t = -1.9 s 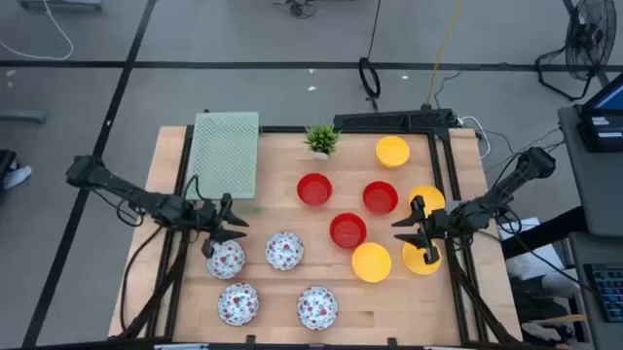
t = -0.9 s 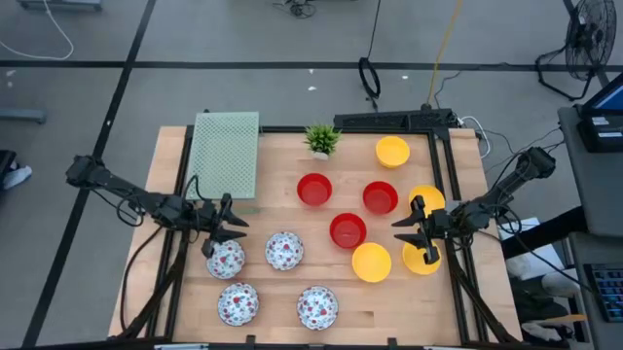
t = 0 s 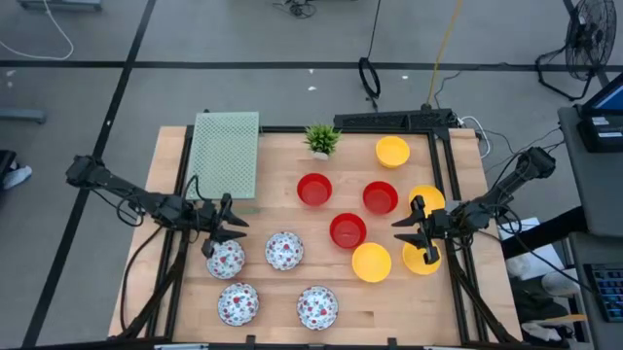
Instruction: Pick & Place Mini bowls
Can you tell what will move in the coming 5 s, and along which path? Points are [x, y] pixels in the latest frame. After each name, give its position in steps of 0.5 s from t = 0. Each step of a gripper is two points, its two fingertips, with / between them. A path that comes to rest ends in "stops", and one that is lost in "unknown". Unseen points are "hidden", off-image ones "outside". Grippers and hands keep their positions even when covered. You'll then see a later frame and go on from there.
robot's left gripper: [249, 227]/[246, 236] [249, 227]/[246, 236] [249, 227]/[246, 236] [249, 227]/[246, 236] [249, 226]/[246, 235] [248, 206]/[247, 215] [245, 197]/[245, 205] [258, 189]/[260, 198] [286, 190]/[289, 199] [305, 194]/[307, 203] [313, 199]/[315, 207]
robot's right gripper: [394, 235]/[392, 226] [394, 235]/[392, 226] [394, 235]/[392, 226] [394, 235]/[392, 226] [394, 235]/[392, 226] [398, 231]/[396, 221] [399, 228]/[397, 219] [396, 216]/[396, 207] stops

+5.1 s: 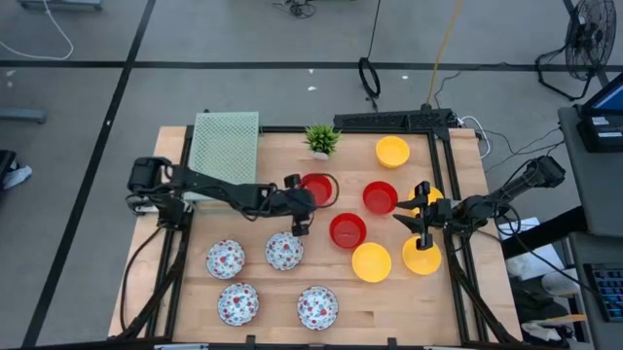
red mini bowl: [314, 190] [314, 186] [312, 189] [311, 192] [319, 185] [266, 150] [250, 140] [234, 130] [225, 124] stops
robot's left gripper: [315, 200]/[316, 208] [311, 195]/[312, 202] [312, 202]/[313, 210] [310, 208]/[310, 210] [320, 203]/[320, 203] [272, 167]/[272, 167] [245, 138]/[245, 138] [236, 127]/[237, 128] [240, 130]/[241, 131] [234, 125]/[240, 128] [241, 119]/[248, 124]
robot's right gripper: [392, 216]/[393, 206] [391, 217]/[391, 208] [391, 217]/[391, 208] [391, 217]/[391, 208] [390, 210]/[392, 201] [388, 202]/[390, 195] [382, 204]/[385, 196] [377, 206]/[380, 197] [377, 206]/[380, 198] [376, 200]/[380, 191] [376, 183]/[383, 174]

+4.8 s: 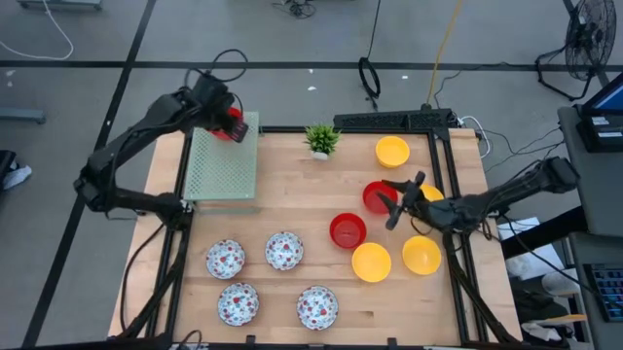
yellow mini bowl: [392, 152] [392, 152] [392, 152] [392, 152] [394, 151] [395, 150] [396, 149] [397, 149] [395, 151] [380, 172] [354, 222]
robot's left gripper: [232, 119]/[239, 123] [256, 125]/[262, 131] [273, 146]/[276, 153] [276, 156]/[278, 164] [276, 158]/[279, 167] [276, 159]/[279, 168] [276, 159]/[279, 168] [276, 159]/[278, 168] [276, 158]/[278, 169] [286, 168]/[286, 178] [314, 205]/[310, 214]
robot's right gripper: [376, 189]/[383, 180] [384, 177]/[392, 170] [389, 168]/[397, 163] [383, 164]/[391, 158] [383, 165]/[389, 159] [382, 160]/[388, 153] [386, 160]/[393, 154] [390, 160]/[390, 159] [388, 157]/[388, 157] [367, 188]/[367, 188] [357, 239]/[357, 239]

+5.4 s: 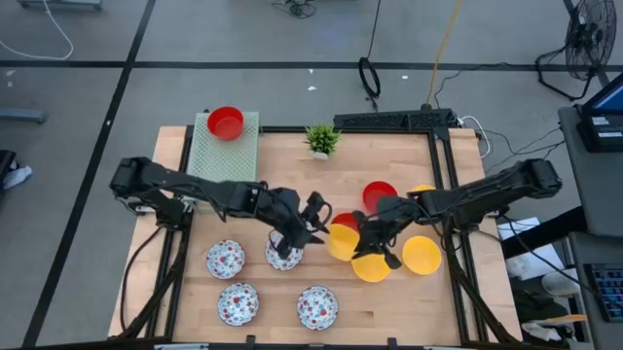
yellow mini bowl: [342, 242] [332, 245] [332, 246] [332, 246] [333, 247] [334, 240] [308, 194] [258, 160] [211, 161] [204, 166] [201, 158]
robot's left gripper: [330, 233]/[324, 242] [330, 249]/[323, 258] [327, 252]/[321, 262] [324, 256]/[324, 257] [323, 258]/[323, 258] [324, 256]/[324, 256] [318, 205]/[318, 205] [261, 170]/[261, 170] [227, 164]/[227, 164] [221, 168]/[221, 168] [217, 158]/[217, 158]
robot's right gripper: [351, 257]/[351, 257] [342, 260]/[342, 260] [344, 260]/[344, 260] [343, 260]/[343, 260] [346, 263]/[341, 257] [361, 244]/[355, 231] [371, 213]/[370, 200] [369, 215]/[368, 203] stops

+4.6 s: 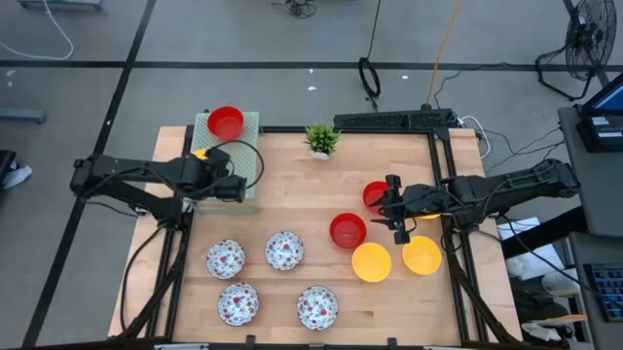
yellow mini bowl: [203, 166] [201, 156] stops
robot's left gripper: [220, 166]/[220, 166] [217, 156]/[217, 156] [221, 152]/[221, 152] [220, 155]/[220, 155] [222, 153]/[222, 153] [219, 152]/[225, 154] [226, 146]/[235, 150] [273, 173]/[278, 181] [291, 215]/[293, 225] [287, 256]/[287, 266] [284, 265]/[283, 276]

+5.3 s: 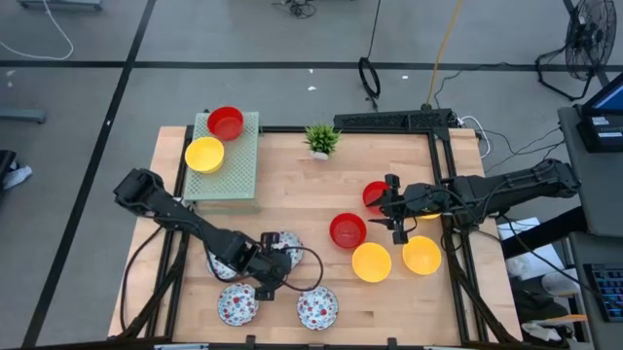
white floral patterned bowl: [284, 251] [284, 250] [284, 241] [284, 220] [283, 199] [255, 179] [240, 178] [236, 179] stops
robot's left gripper: [284, 265]/[283, 275] [283, 262]/[282, 272] [284, 265]/[284, 266] [292, 252]/[292, 253] [290, 216]/[290, 216] [259, 191]/[259, 191] [244, 194]/[244, 194] [240, 195]/[241, 198] [239, 196]/[241, 200] [231, 193]/[234, 197] [237, 186]/[240, 190]

